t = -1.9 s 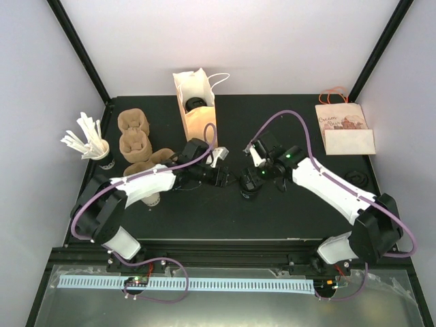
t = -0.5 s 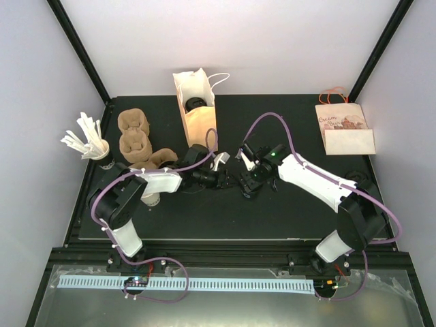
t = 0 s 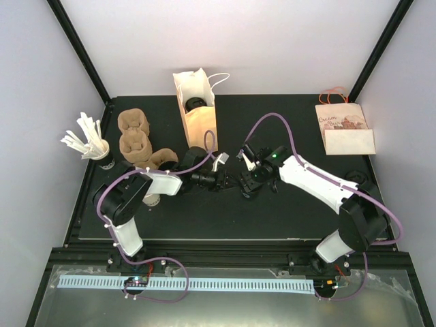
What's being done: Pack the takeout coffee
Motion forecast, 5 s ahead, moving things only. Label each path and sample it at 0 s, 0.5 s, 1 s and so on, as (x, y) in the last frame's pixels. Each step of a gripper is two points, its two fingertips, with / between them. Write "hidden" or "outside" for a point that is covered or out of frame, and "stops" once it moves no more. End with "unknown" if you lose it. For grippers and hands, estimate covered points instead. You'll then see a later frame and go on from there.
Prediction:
left gripper: (240, 178)/(238, 185) (241, 178)/(240, 185) (242, 177)/(240, 185) (238, 177)/(237, 183) (231, 177)/(229, 186) (223, 178)/(222, 191) (233, 173)/(232, 186) (243, 168)/(242, 181) (252, 171)/(247, 183) (260, 180)/(249, 190) (264, 184)/(250, 193)
right gripper: (240, 180)/(250, 193) (241, 179)/(250, 192) (242, 178)/(251, 192) (242, 177)/(254, 189) (241, 175)/(255, 187) (239, 174)/(253, 189) (243, 163)/(254, 177) (247, 151)/(256, 165) (257, 157)/(263, 169) (268, 164)/(274, 175) (272, 169)/(277, 179)

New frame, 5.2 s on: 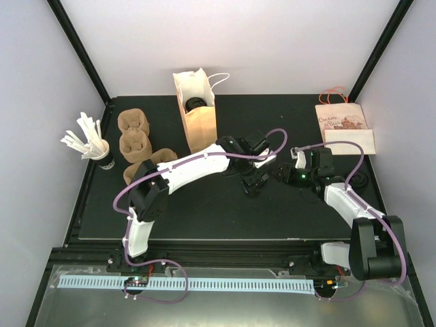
black lidded coffee cup: (253, 183) (253, 183) (253, 183) (253, 183) (253, 183) (252, 183) (253, 186) (252, 191) (247, 196) stops
left gripper: (264, 184)/(250, 193) (264, 184)/(250, 193) (263, 184)/(250, 193) (263, 184)/(249, 193) (262, 184)/(249, 193) (261, 183)/(247, 193) (263, 184)/(246, 193) (262, 187)/(240, 197) (254, 191)/(232, 202) stops
right gripper: (270, 171)/(276, 180) (268, 172)/(273, 181) (265, 172)/(270, 181) (265, 173)/(270, 182) (265, 174)/(270, 183) (264, 176)/(269, 185) (268, 184)/(273, 193) (274, 176)/(279, 187) (271, 185)/(274, 197) (267, 187)/(270, 197) (263, 186)/(266, 195)

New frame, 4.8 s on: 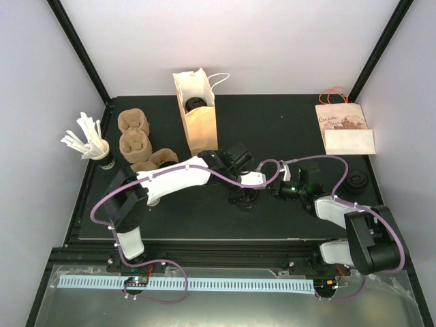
black lidded coffee cup: (247, 196) (247, 196) (246, 196) (245, 196) (244, 192) (243, 189) (243, 188) stops
left gripper: (254, 191)/(231, 202) (254, 191)/(231, 202) (254, 190)/(231, 201) (253, 190)/(232, 200) (254, 188)/(236, 199) (255, 187)/(240, 199) stops
right gripper: (264, 187)/(267, 196) (261, 186)/(263, 194) (258, 186)/(258, 194) (257, 185)/(259, 193) (263, 185)/(268, 196) (267, 188)/(274, 200) (264, 188)/(269, 199) (260, 187)/(265, 197) (258, 186)/(262, 196) stops

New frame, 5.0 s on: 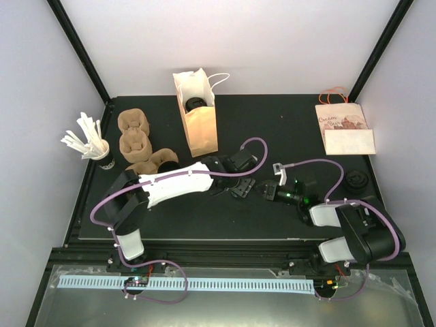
black lidded coffee cup: (240, 186) (240, 184) (240, 181) (239, 177) (240, 176) (238, 179) stops
left gripper: (253, 187)/(240, 198) (255, 184)/(240, 196) (248, 179)/(234, 190) (240, 173)/(226, 184) (239, 172)/(225, 184) (247, 180)/(232, 190) (234, 166)/(222, 179) (201, 138)/(196, 153) (184, 131)/(183, 145) (168, 124)/(169, 137) (168, 123)/(170, 136)
right gripper: (255, 186)/(259, 196) (261, 183)/(264, 195) (266, 182)/(271, 196) (272, 180)/(277, 197) (275, 181)/(280, 198) (272, 182)/(276, 198) (260, 178)/(263, 193) (242, 171)/(245, 188) (233, 173)/(240, 189) (225, 174)/(235, 189) (224, 174)/(235, 189)

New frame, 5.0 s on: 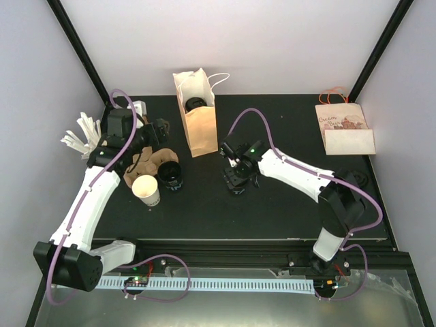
black lidded coffee cup: (237, 181) (236, 166) (234, 136) (235, 124) (237, 122) (237, 124) (237, 127) (243, 127) (257, 127) (270, 127) (272, 147)
open brown paper bag: (198, 114) (198, 114) (198, 114) (198, 114) (198, 114) (198, 114) (198, 114) (204, 122) (221, 146) (237, 169) (261, 184)
white cup with black lid: (196, 108) (196, 108) (196, 108) (196, 108) (196, 108) (196, 108) (196, 108) (203, 117) (221, 140) (239, 163) (261, 178)
left gripper: (168, 123)/(170, 136) (171, 113)/(173, 127) (186, 81)/(187, 91) (192, 84)/(194, 92) (194, 94)/(195, 102) (194, 99)/(194, 108) (189, 95)/(189, 103) (189, 100)/(190, 106) (212, 122)/(211, 128) (234, 144)/(233, 149) (245, 143)/(240, 152)
right gripper: (224, 174)/(235, 189) (224, 165)/(234, 181) (229, 136)/(240, 153) (232, 125)/(243, 144) (234, 123)/(244, 142) (234, 125)/(244, 143) (234, 127)/(244, 145) (240, 127)/(249, 145) (255, 125)/(259, 143) (270, 122)/(270, 142) (266, 139)/(266, 160)

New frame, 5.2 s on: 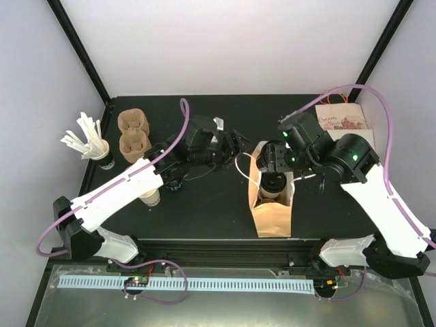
black lidded coffee cup: (272, 157) (272, 171) (275, 186) (273, 183) (271, 181) (264, 184) (260, 184) (261, 185) (262, 185) stops
open brown paper bag: (272, 191) (275, 191) (278, 191) (275, 187) (271, 182) (261, 177) (259, 176) (264, 173) stops
white cup with black lid: (272, 185) (270, 185) hidden hidden (268, 167) (252, 162) (250, 163) (253, 159) (253, 158) (253, 159) (253, 161)
left gripper: (250, 142)/(243, 153) (257, 120)/(251, 128) (268, 147)/(263, 152) (267, 146)/(262, 152) (265, 146)/(260, 151) (249, 148)/(244, 153) (249, 147)/(244, 153) (251, 144)/(246, 150) (250, 144)/(245, 150) (249, 145)/(244, 151) (249, 148)/(244, 153)
right gripper: (264, 147)/(264, 170) (267, 159)/(268, 183) (271, 177)/(273, 200) (268, 175)/(271, 197) (265, 172)/(269, 194) (258, 175)/(265, 194) (253, 177)/(262, 194) (253, 180)/(262, 197) (253, 181)/(263, 198) (254, 183)/(264, 199) (255, 185)/(266, 201)

